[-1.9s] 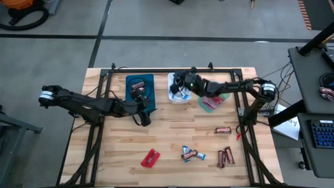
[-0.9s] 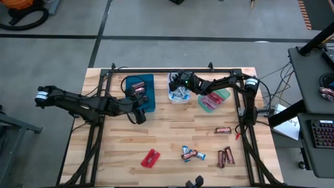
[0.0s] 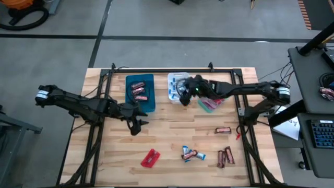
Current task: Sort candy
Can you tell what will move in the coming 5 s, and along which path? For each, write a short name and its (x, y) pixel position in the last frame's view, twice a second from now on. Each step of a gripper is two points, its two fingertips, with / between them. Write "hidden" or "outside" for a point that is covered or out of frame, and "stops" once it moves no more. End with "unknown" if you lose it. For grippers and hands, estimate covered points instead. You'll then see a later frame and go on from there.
brown candy bar: (189, 155) (189, 155) (189, 155) (189, 155) (187, 151) (185, 148) (182, 145) (175, 143) (175, 143) (170, 136) (158, 119)
robot's left gripper: (148, 116)/(149, 122) (144, 135)/(145, 141) (148, 139)/(150, 145) (149, 138)/(150, 144) (149, 137)/(150, 143) (155, 137)/(155, 144) (163, 142)/(161, 149) (170, 140)/(168, 148) (171, 140)/(170, 145) (170, 141)/(170, 142) (158, 120)/(158, 120)
robot's right gripper: (180, 90)/(182, 87) (189, 122)/(190, 118) (202, 148)/(200, 143) (197, 153)/(195, 146) (194, 158)/(192, 151) (192, 154)/(192, 153) (184, 142)/(184, 141) (178, 143)/(177, 142) (177, 142)/(177, 141) (175, 142)/(175, 137) (180, 127)/(181, 120)

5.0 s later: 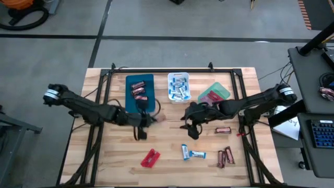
brown candy bar: (158, 119) (143, 88) hidden (148, 89) stops
blue and white candy bar: (198, 155) (198, 155) (198, 155) (198, 155) (198, 155) (198, 154) (198, 154) (198, 154) (192, 140) (185, 126) (181, 92)
robot's left gripper: (158, 120)/(158, 120) (141, 88)/(141, 88) (148, 85)/(148, 85) (148, 86)/(150, 89) (151, 92)/(153, 95) (157, 108)/(158, 113) (157, 112)/(158, 116) (156, 112)/(158, 117) (156, 116)/(157, 121) (155, 122)/(155, 126) (153, 123)/(153, 128)
robot's right gripper: (180, 127)/(181, 120) (180, 123)/(181, 116) (180, 123)/(181, 116) (181, 124)/(182, 117) (188, 134)/(188, 128) (198, 155)/(197, 149) (201, 158)/(202, 152) (201, 155)/(201, 153) (199, 152)/(200, 150) (190, 129)/(190, 128) (180, 98)/(180, 97)

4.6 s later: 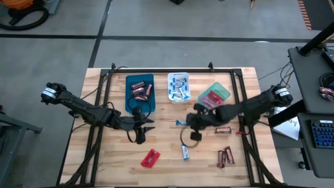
blue and white candy bar: (184, 123) (181, 85) stops
red candy packet: (150, 158) (150, 158) (150, 158) (150, 158) (150, 158) (150, 158) (150, 158) (151, 158) (151, 158) (154, 153) (158, 147)
robot's left gripper: (154, 122)/(155, 127) (152, 123)/(153, 128) (152, 123)/(153, 127) (152, 123)/(153, 127) (152, 129)/(152, 133) (146, 148)/(148, 151) (146, 154)/(148, 159) (150, 155)/(153, 162) (151, 157)/(152, 159) (156, 151)/(156, 151) (160, 144)/(160, 145)
robot's right gripper: (187, 124)/(188, 123) (180, 92)/(180, 91) (182, 79)/(182, 77) (181, 79)/(181, 76) (182, 82)/(183, 78) (185, 108)/(186, 103) (191, 134)/(191, 128) (197, 146)/(196, 139) (198, 148)/(197, 140) (198, 147)/(197, 139) (187, 150)/(185, 142)

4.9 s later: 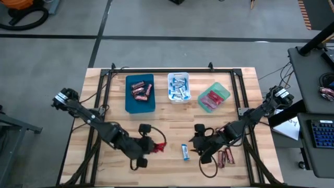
red candy packet: (157, 148) (162, 143) (167, 138) (170, 138) (170, 138) (182, 117) hidden (210, 97) hidden hidden (211, 96)
robot's left gripper: (159, 146)/(159, 147) (163, 139)/(163, 140) (167, 136)/(167, 137) (171, 136)/(171, 136) (172, 135)/(172, 138) (167, 131)/(167, 138) (160, 127)/(161, 133) stops
robot's right gripper: (191, 150)/(189, 142) (176, 142)/(175, 134) (173, 140)/(172, 132) (173, 138)/(172, 132) (173, 136)/(173, 135) (180, 118)/(180, 118) (206, 90)/(206, 90) (219, 84)/(219, 84) (214, 87)/(217, 86) (207, 96)/(211, 93) (202, 128)/(203, 124)

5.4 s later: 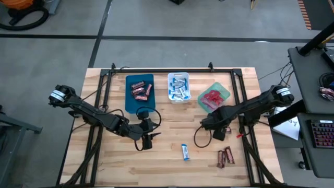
brown candy bar: (223, 130) (223, 130) (223, 130) (213, 133) (195, 138) (186, 138) (186, 138) (186, 138) (176, 132) (160, 113) (144, 94)
robot's left gripper: (160, 126)/(161, 132) (155, 122)/(156, 129) (153, 121)/(153, 128) (157, 128)/(157, 135) (168, 135)/(168, 142) (177, 136)/(177, 143) (182, 136)/(181, 143) (183, 138)/(183, 140) (182, 138)/(182, 138) (162, 112)/(162, 112) (149, 84)/(149, 84)
robot's right gripper: (222, 128)/(223, 124) (228, 133)/(228, 128) (221, 133)/(222, 129) (215, 133)/(215, 133) (190, 139)/(190, 139) (183, 140)/(183, 140) (183, 140)/(183, 139) (183, 140)/(183, 139) (185, 140)/(184, 135) (187, 132)/(186, 126) (185, 131)/(185, 126)

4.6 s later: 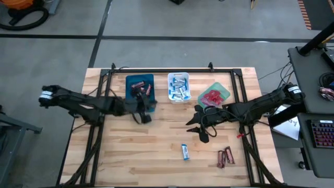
brown candy bar: (153, 103) (141, 91) (145, 92) (149, 93) stops
robot's left gripper: (156, 102)/(156, 102) (147, 81)/(147, 81) (148, 82)/(148, 82) (150, 87)/(150, 88) (149, 89)/(150, 91) (155, 106)/(156, 108) (160, 123)/(160, 126) (173, 128)/(173, 131) (164, 128)/(164, 131) (154, 125)/(155, 128) (154, 125)/(154, 128)
robot's right gripper: (187, 130)/(186, 125) (185, 131)/(185, 126) (185, 131)/(185, 127) (186, 132)/(185, 128) (186, 134)/(186, 130) (189, 141)/(190, 139) (204, 149)/(205, 147) (205, 150)/(207, 148) (194, 157)/(196, 153) (182, 151)/(188, 145) (183, 152)/(187, 149)

